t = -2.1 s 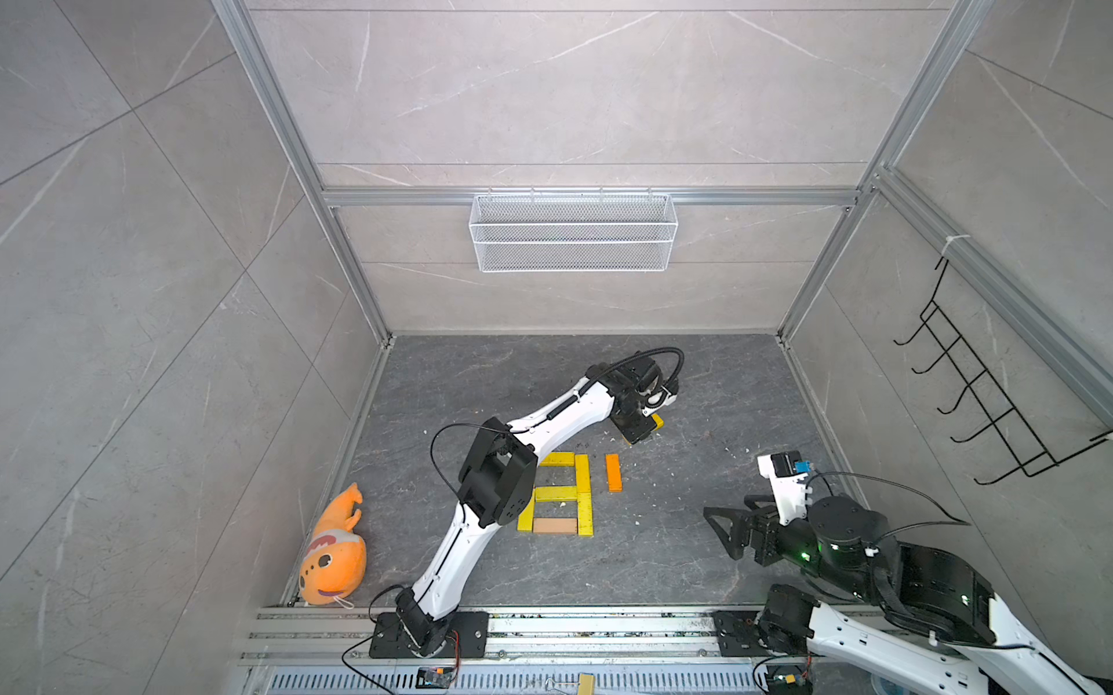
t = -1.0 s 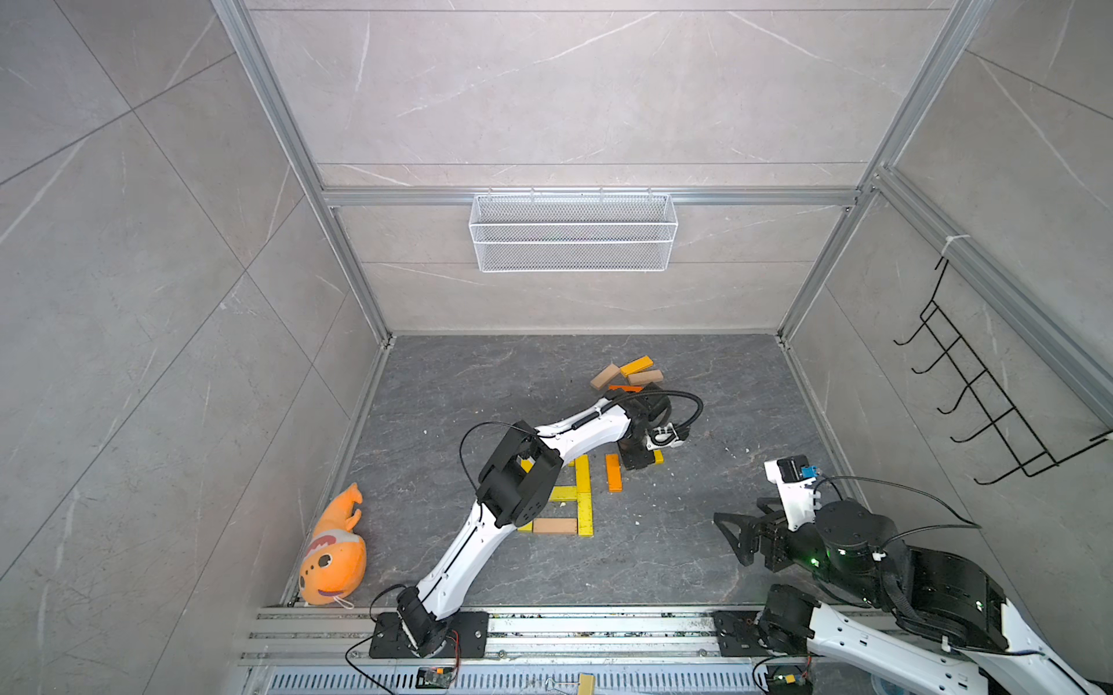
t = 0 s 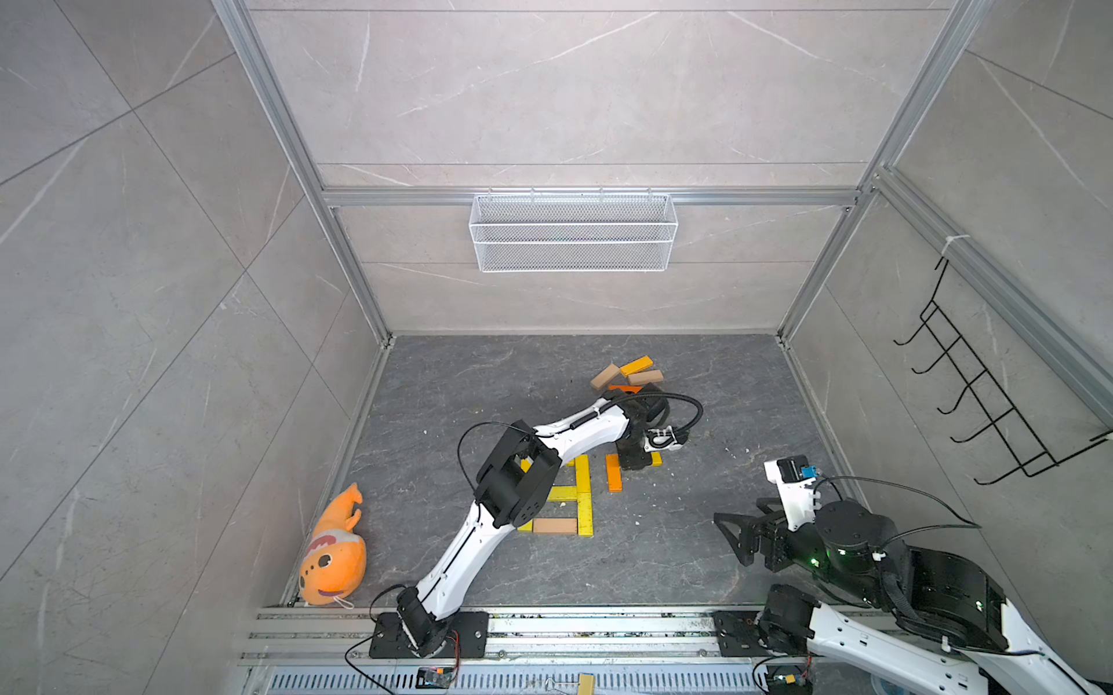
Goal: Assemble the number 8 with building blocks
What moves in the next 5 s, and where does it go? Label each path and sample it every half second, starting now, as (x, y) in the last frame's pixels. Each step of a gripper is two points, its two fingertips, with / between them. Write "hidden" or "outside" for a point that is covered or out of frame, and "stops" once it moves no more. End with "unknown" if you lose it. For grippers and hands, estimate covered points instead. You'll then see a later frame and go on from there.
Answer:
robot's left gripper: (637, 455)/(640, 468) (632, 451)/(637, 471) (638, 447)/(645, 470) (640, 397)/(655, 417) (633, 395)/(649, 410) (629, 394)/(645, 407) (627, 399)/(643, 411) (628, 402)/(642, 414) (631, 406)/(639, 413) (632, 418)/(640, 425) (620, 419)/(629, 428)
robot's right gripper: (714, 517)/(757, 502) (715, 517)/(757, 502) (713, 517)/(756, 502) (713, 517)/(755, 502) (713, 517)/(755, 503) (713, 517)/(755, 503) (713, 517)/(755, 503) (713, 517)/(755, 503) (712, 517)/(754, 503) (711, 508)/(754, 500) (698, 501)/(740, 499)

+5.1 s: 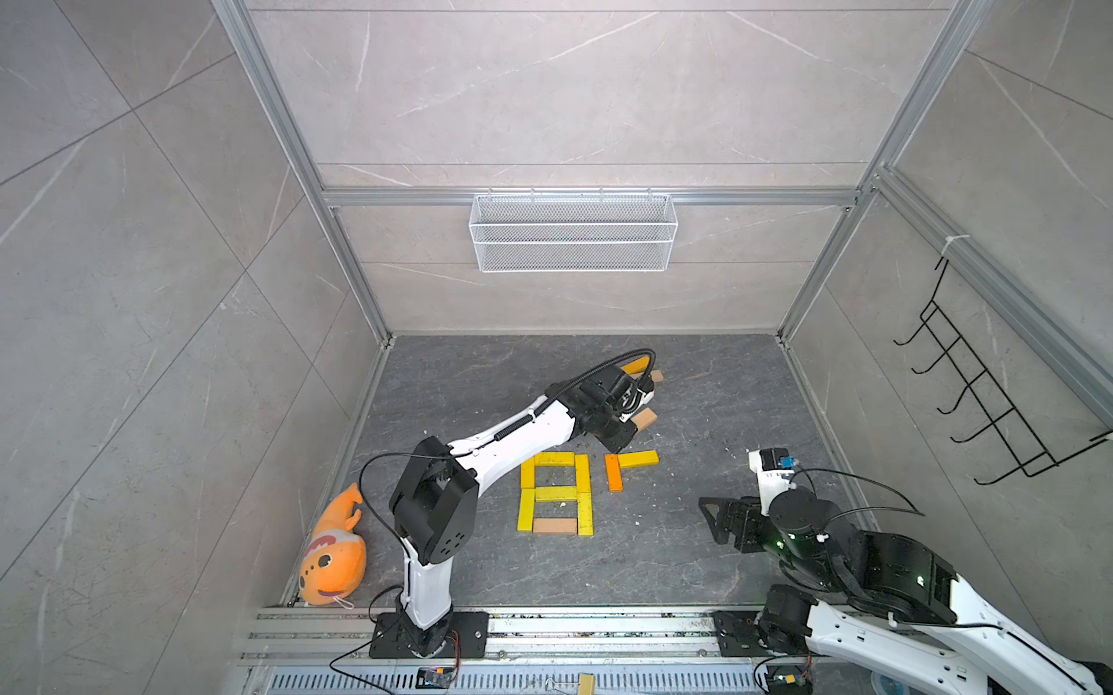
tan wooden block: (640, 422) hidden hidden hidden hidden (666, 492) hidden hidden (667, 493) stops
robot's left gripper: (622, 431)/(632, 440) (645, 487)/(658, 495) (654, 494)/(667, 500) (651, 500)/(671, 508) (637, 506)/(663, 517) (606, 495)/(648, 520) (574, 505)/(615, 532) (578, 506)/(618, 533) (574, 498)/(615, 522) stops
robot's right gripper: (700, 501)/(741, 500) (707, 499)/(743, 505) (716, 504)/(751, 511) (720, 506)/(755, 514) (707, 508)/(740, 515) (663, 505)/(694, 508) (646, 493)/(673, 498) (651, 491)/(675, 496) (659, 489)/(676, 491) stops

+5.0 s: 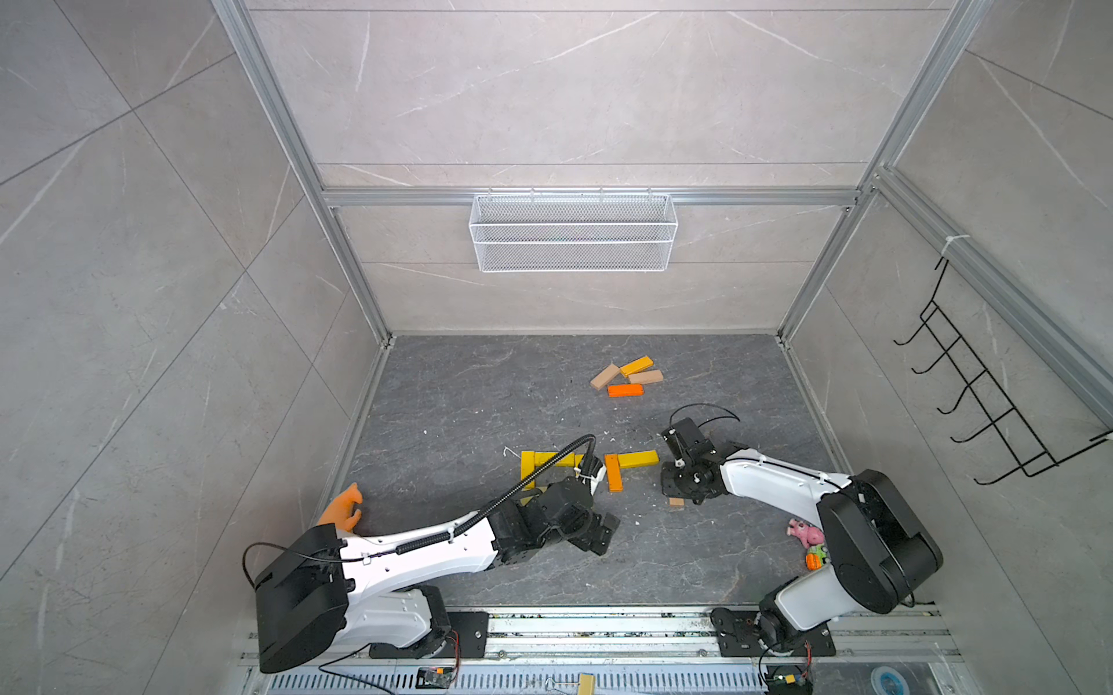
tan wooden block: (675, 490) (673, 477) (668, 468) stops
robot's left gripper: (577, 499)/(617, 522) (578, 498)/(618, 520) (578, 497)/(617, 519) (578, 497)/(617, 519) (580, 496)/(619, 517) (580, 497)/(620, 519) (580, 498)/(620, 519) (581, 498)/(620, 519) (581, 498)/(620, 520) (581, 458)/(622, 474) (595, 391)/(628, 408)
robot's right gripper: (667, 485)/(682, 487) (665, 474)/(678, 474) (661, 468)/(674, 468) (661, 470)/(674, 470) (660, 470)/(673, 470) (659, 471)/(673, 470) (659, 472)/(673, 471) (658, 471)/(672, 470) (653, 470)/(676, 469) (660, 459)/(688, 459) (670, 459)/(702, 458)

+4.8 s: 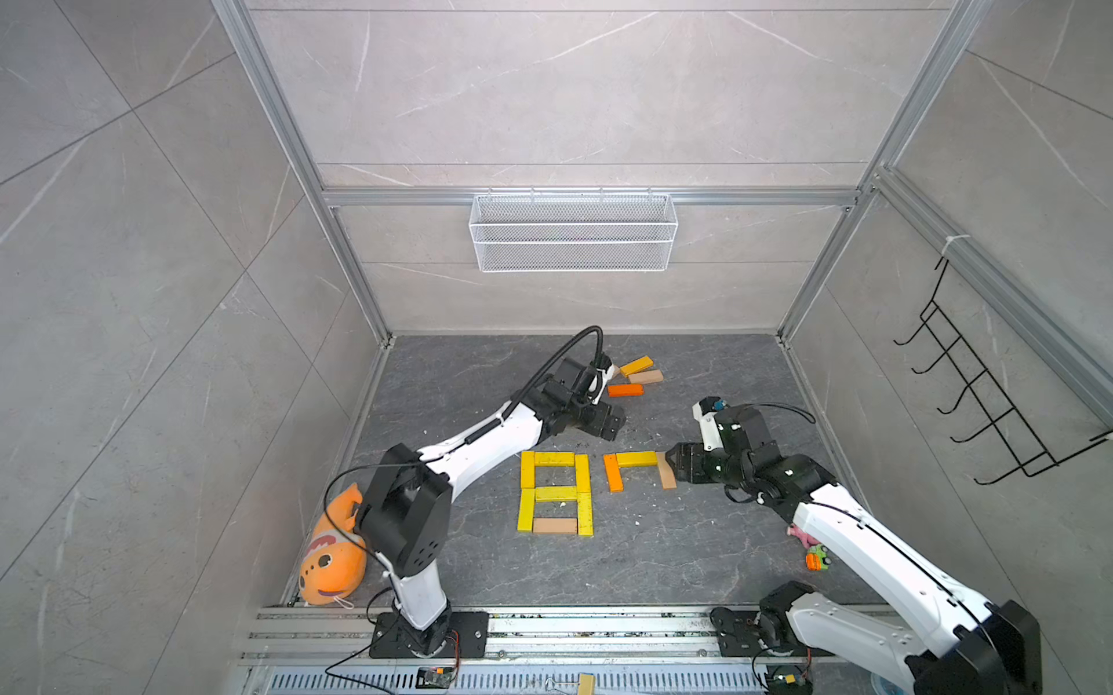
dark orange block: (626, 391) (626, 391) (626, 391) (626, 391) (626, 391) (626, 391) (625, 391) (624, 391) (625, 393) (628, 400) (640, 429)
robot's left gripper: (588, 406)/(625, 421) (615, 383)/(642, 403) (612, 383)/(636, 401) (614, 381)/(638, 399) (618, 375)/(640, 391) (616, 385)/(636, 400) (618, 392)/(629, 400) (618, 393)/(626, 400) (620, 394)/(627, 402) (619, 406)/(626, 414) (627, 416)/(634, 426)
robot's right gripper: (666, 457)/(696, 456) (675, 464)/(707, 463) (679, 470)/(711, 469) (681, 474)/(713, 473) (682, 475)/(714, 474) (683, 474)/(715, 473) (683, 474)/(715, 473) (684, 474)/(716, 473) (686, 475)/(718, 474) (691, 475)/(722, 474) (694, 483)/(724, 483)

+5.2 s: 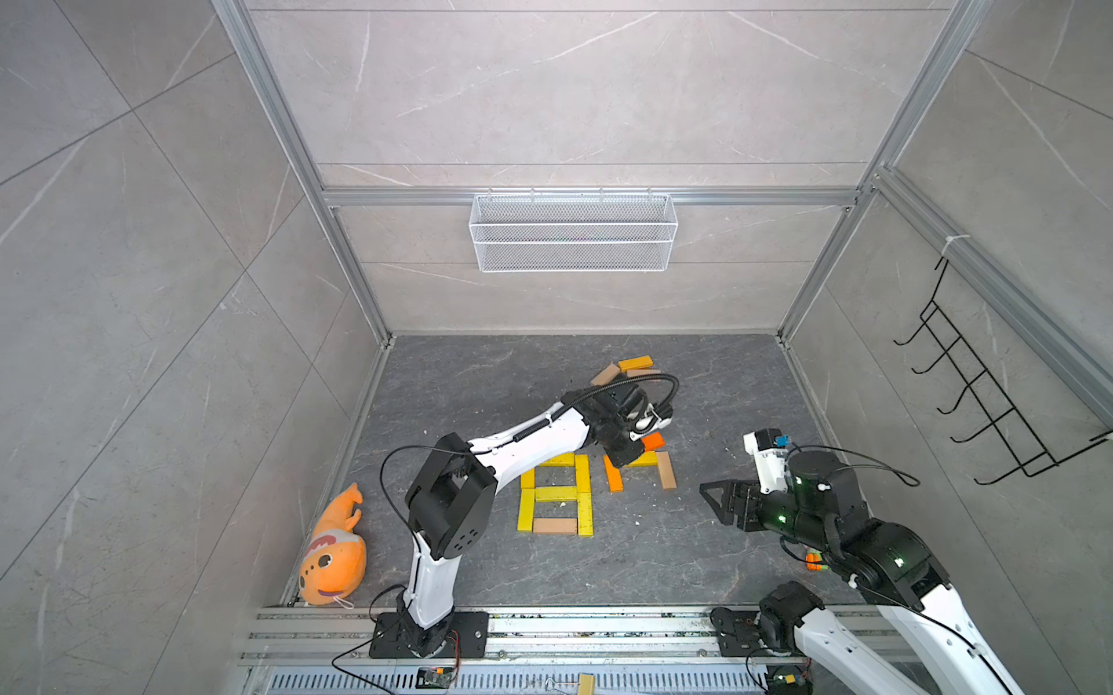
dark orange block: (647, 445) (652, 514) (654, 525) (650, 528) (648, 528) (643, 528) (643, 528) (643, 528) (643, 527) (643, 510) (643, 494)
robot's left gripper: (632, 445)/(638, 457) (637, 509)/(642, 523) (639, 519)/(645, 533) (633, 522)/(642, 545) (641, 517)/(651, 539) (646, 516)/(656, 535) (644, 520)/(653, 536) (643, 521)/(652, 538) (644, 522)/(650, 535) (644, 507)/(648, 520) (648, 488)/(652, 501)
robot's right gripper: (700, 488)/(730, 488) (708, 493)/(738, 493) (710, 495)/(740, 494) (711, 496)/(742, 496) (715, 498)/(746, 498) (721, 500)/(752, 499) (723, 503)/(754, 502) (723, 503)/(754, 502) (723, 503)/(754, 502) (722, 520)/(758, 512) (724, 532)/(762, 522)

